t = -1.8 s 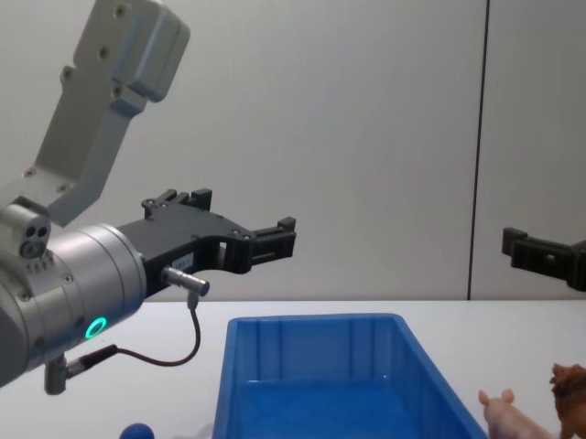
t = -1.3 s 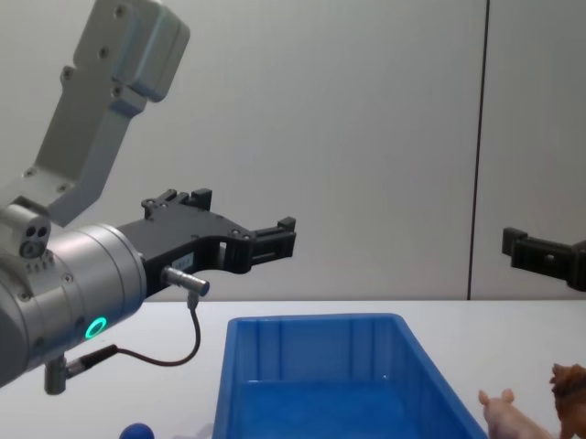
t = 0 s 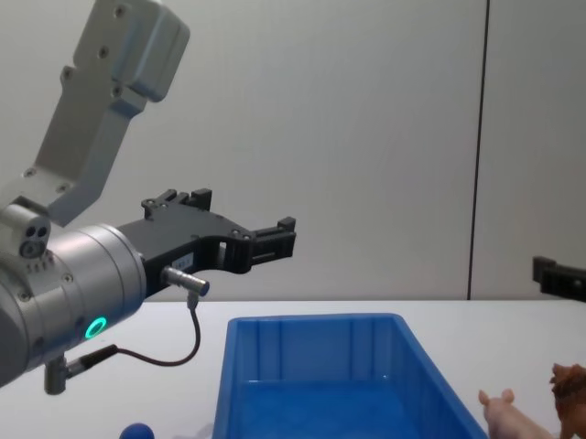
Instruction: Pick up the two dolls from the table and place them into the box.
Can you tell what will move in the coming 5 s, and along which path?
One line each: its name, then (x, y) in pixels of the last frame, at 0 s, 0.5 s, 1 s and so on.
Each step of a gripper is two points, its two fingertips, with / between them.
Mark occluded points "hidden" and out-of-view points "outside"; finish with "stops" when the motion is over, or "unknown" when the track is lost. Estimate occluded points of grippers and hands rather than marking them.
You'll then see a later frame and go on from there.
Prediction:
brown toy lion: (579, 416) (579, 416) (579, 416) (579, 416) (581, 415) (575, 371) (541, 295) (462, 269) (326, 396) (295, 429) (295, 429)
right gripper: (538, 269)/(584, 252) (572, 319)/(584, 298) (572, 363)/(584, 343) (572, 407)/(584, 387) (576, 425)/(584, 410) (569, 382)/(584, 369) (531, 305)/(565, 292) (453, 279)/(487, 265) (404, 295)/(462, 276) (423, 306)/(498, 284) (468, 326)/(548, 305)

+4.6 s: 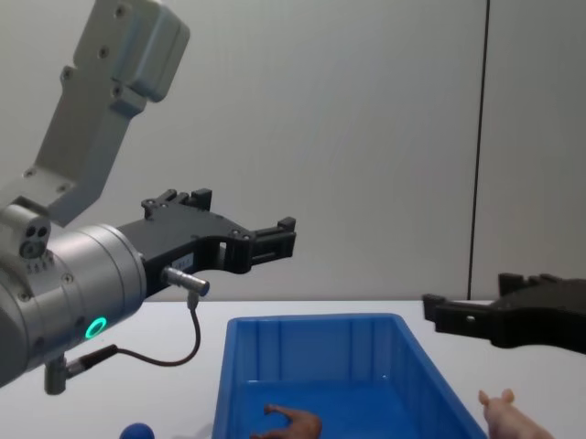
brown toy lion: (295, 429) (295, 429) (295, 429) (295, 429) (295, 429) (295, 429) (295, 429) (291, 429) (275, 432) stops
pink toy pig: (516, 427) (516, 427) (516, 427) (516, 427) (517, 426) (514, 391) (477, 338) (430, 314) (352, 396) (344, 397) (342, 397)
left gripper: (203, 198)/(287, 227) (203, 198)/(287, 227) (203, 198)/(287, 227) (203, 198)/(287, 227) (203, 198)/(287, 227) (203, 198)/(287, 227) (203, 198)/(287, 227) (203, 198)/(287, 227) (203, 198)/(287, 227) (203, 198)/(287, 227) (193, 212)/(278, 241)
right gripper: (429, 307)/(507, 285) (477, 331)/(559, 310) (493, 384)/(575, 360) (499, 434)/(579, 408) (520, 437)/(560, 437) (508, 412)/(551, 399) (470, 358)/(514, 344) (432, 317)/(480, 301) (405, 327)/(472, 304) (467, 327)/(546, 306) (511, 327)/(582, 307)

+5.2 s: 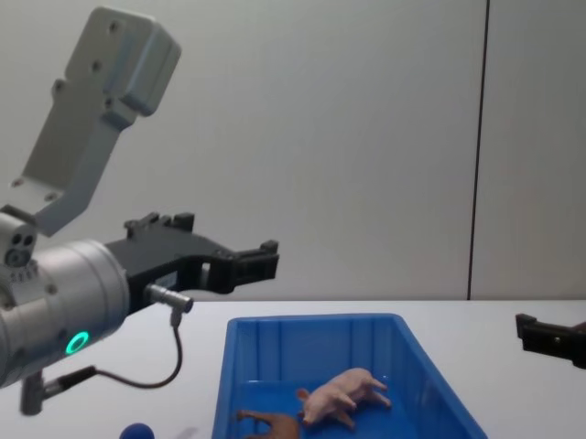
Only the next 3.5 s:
blue rounded toy: (136, 437) (136, 437) (136, 437) (136, 437) (136, 437) (142, 437) (163, 386) (189, 323)
left gripper: (186, 222)/(271, 251) (131, 284)/(218, 308) (86, 348)/(176, 368) (90, 387)/(169, 403) (93, 426)/(162, 437) (122, 435)/(164, 437) (147, 380)/(181, 384) (172, 309)/(202, 316)
right gripper: (522, 327)/(584, 306) (530, 326)/(584, 306) stops

